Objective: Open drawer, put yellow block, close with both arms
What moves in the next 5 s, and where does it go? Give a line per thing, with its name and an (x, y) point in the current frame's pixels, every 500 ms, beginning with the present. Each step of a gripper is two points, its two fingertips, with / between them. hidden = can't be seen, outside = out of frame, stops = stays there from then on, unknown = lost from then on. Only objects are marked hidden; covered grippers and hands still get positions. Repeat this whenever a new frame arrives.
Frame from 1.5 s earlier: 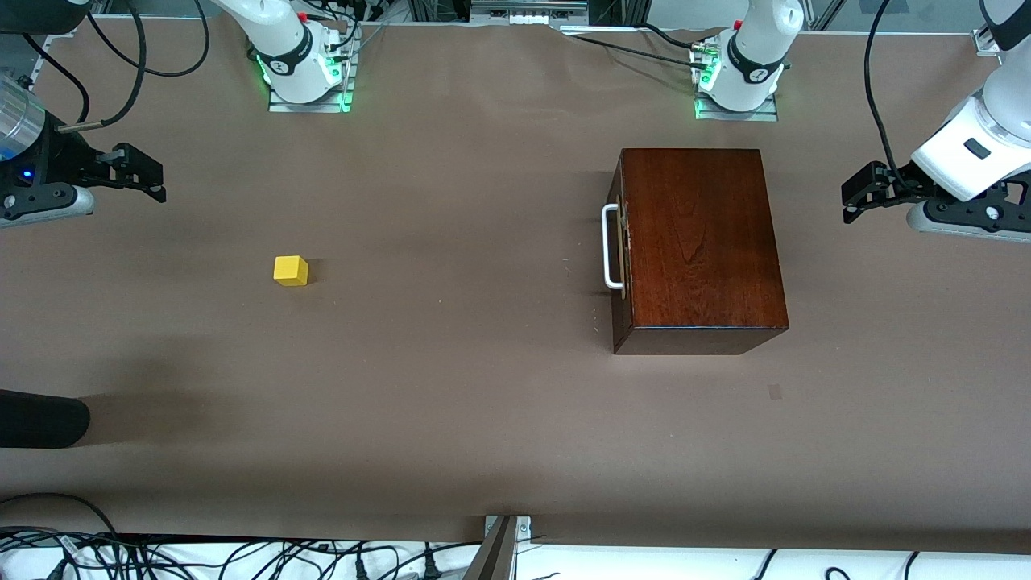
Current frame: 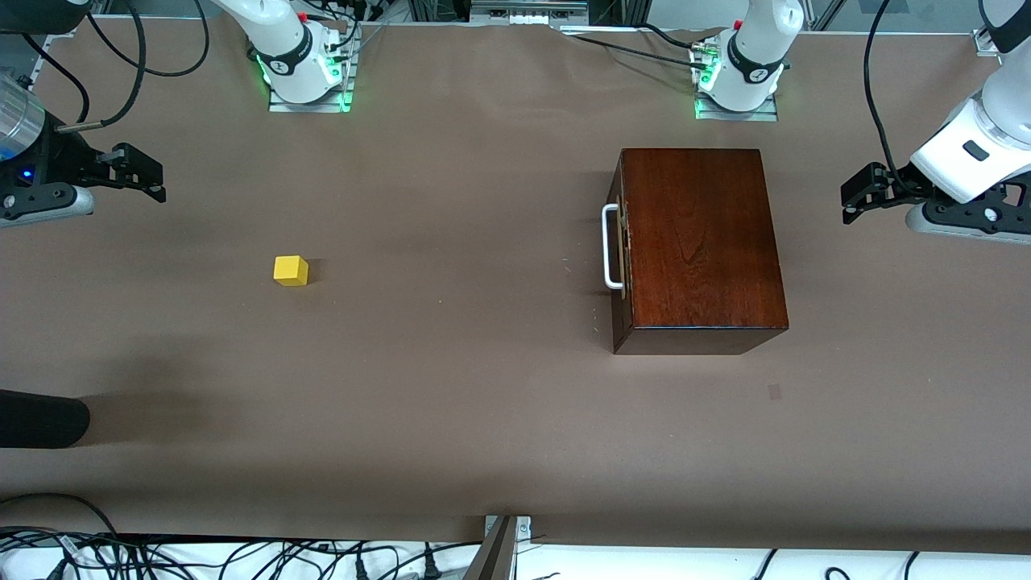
wooden drawer with white handle: (689, 248) (689, 248) (689, 248) (689, 248) (689, 248) (689, 248) (689, 248) (689, 248) (683, 248) (663, 248) (644, 248)
robot's left gripper: (847, 216)/(917, 225) (836, 204)/(904, 213) (754, 194)/(816, 212) (636, 216)/(694, 226) (544, 231)/(593, 242) (559, 241)/(605, 249) (573, 240)/(618, 248) (567, 241)/(609, 250) (563, 244)/(605, 253) (544, 249)/(588, 254) (510, 247)/(552, 255)
robot's right gripper: (94, 208)/(160, 197) (94, 208)/(160, 197) (94, 208)/(160, 197) (94, 208)/(160, 197) (92, 207)/(159, 197) (92, 207)/(158, 197) (101, 216)/(166, 205) (107, 218)/(170, 209) (116, 226)/(178, 219) (157, 249)/(214, 242) (197, 259)/(248, 254)

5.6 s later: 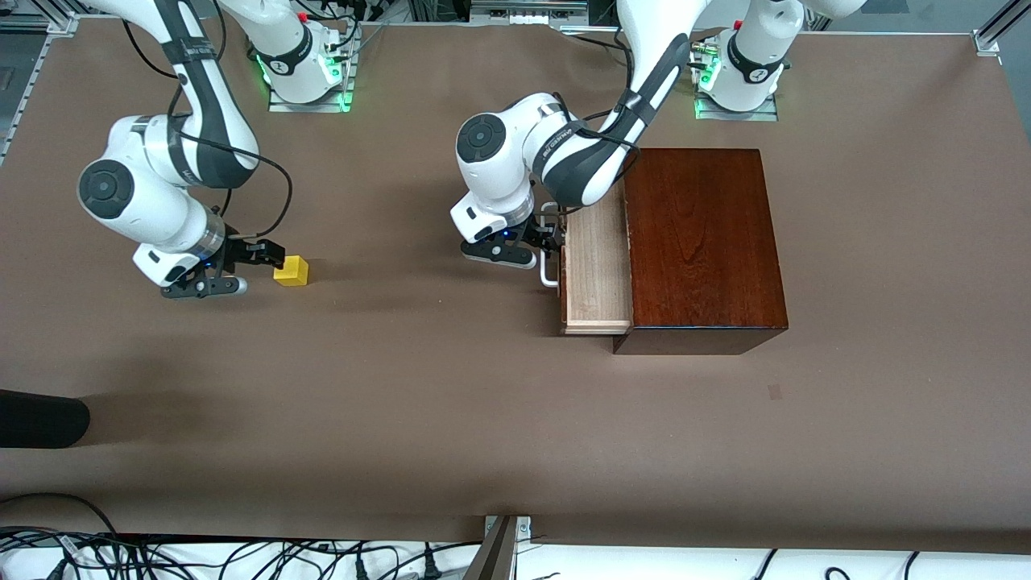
yellow block: (290, 271) (290, 271) (290, 271) (290, 271) (291, 271) (323, 267) (393, 254) (482, 226) (535, 211) (565, 209) (576, 212)
robot's left gripper: (503, 246)/(545, 253) (501, 244)/(545, 251) (520, 240)/(567, 243) (622, 257)/(678, 265) (726, 253)/(790, 266) (844, 226)/(913, 243) (870, 252)/(937, 262) (874, 203)/(940, 210) (869, 207)/(935, 214) stops
robot's right gripper: (234, 268)/(278, 265) (248, 268)/(290, 266) (258, 272)/(299, 271) (269, 276)/(306, 275) (277, 278)/(300, 276) (297, 278)/(321, 269) (383, 263)/(405, 244) (472, 240)/(488, 217) (559, 214)/(567, 189) (581, 216)/(584, 192) (585, 225)/(585, 202)

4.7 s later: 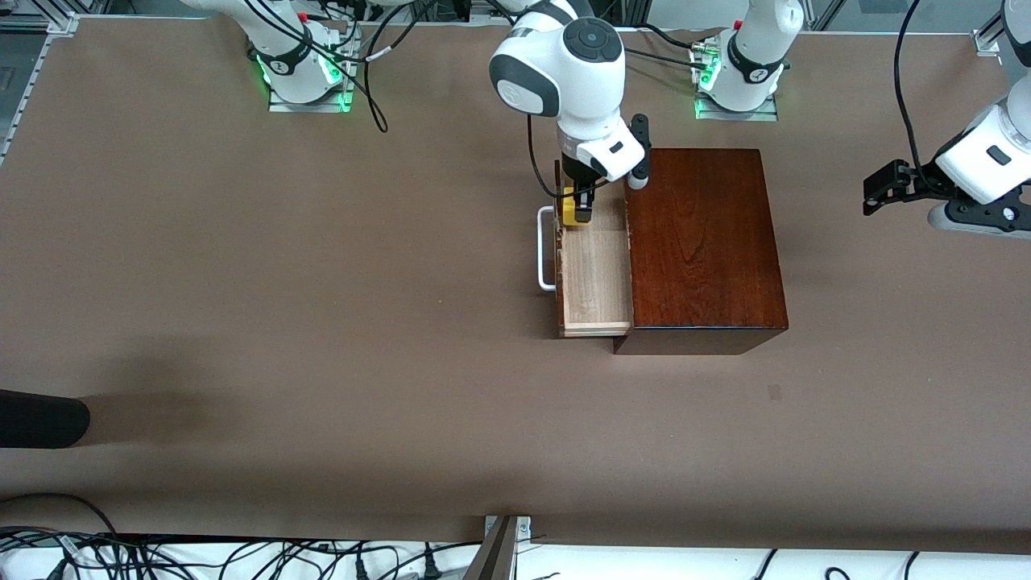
robot's left gripper: (868, 208)/(934, 216) (867, 209)/(933, 217) (867, 209)/(933, 217) (867, 209)/(933, 217) (867, 209)/(933, 217) (865, 209)/(931, 217) (778, 194)/(838, 213) (636, 170)/(680, 206) (531, 148)/(557, 194) (520, 177)/(532, 224) (511, 216)/(508, 260)
robot's right gripper: (582, 220)/(583, 197) (587, 227)/(586, 204) (585, 233)/(584, 210) (586, 236)/(584, 213) (593, 243)/(590, 203) (511, 279)/(528, 228) (367, 302)/(408, 246) (214, 269)/(274, 224) (129, 234)/(193, 204) (93, 216)/(156, 195) (83, 209)/(147, 192)

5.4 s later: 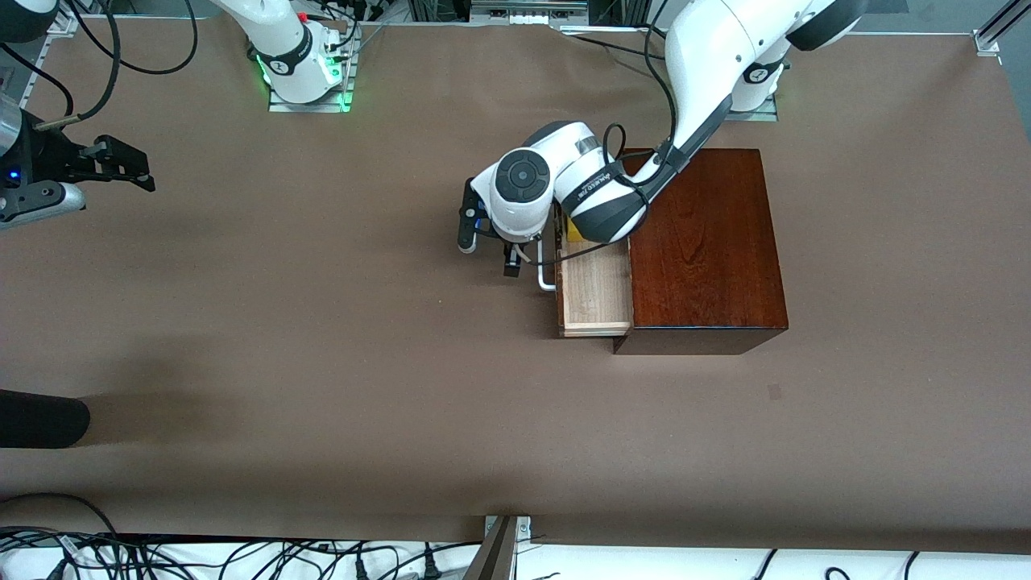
wooden drawer with white handle: (623, 248) (632, 248) (655, 248) (675, 248) (687, 248) stops
robot's left gripper: (518, 223)/(513, 266) (541, 237)/(534, 280) (564, 236)/(557, 280) (582, 243)/(578, 288) (600, 240)/(597, 286) (597, 236)/(597, 282) (590, 237)/(604, 286) (722, 239)/(755, 290) (844, 222)/(902, 262) (887, 177)/(953, 194) (864, 190)/(930, 198)

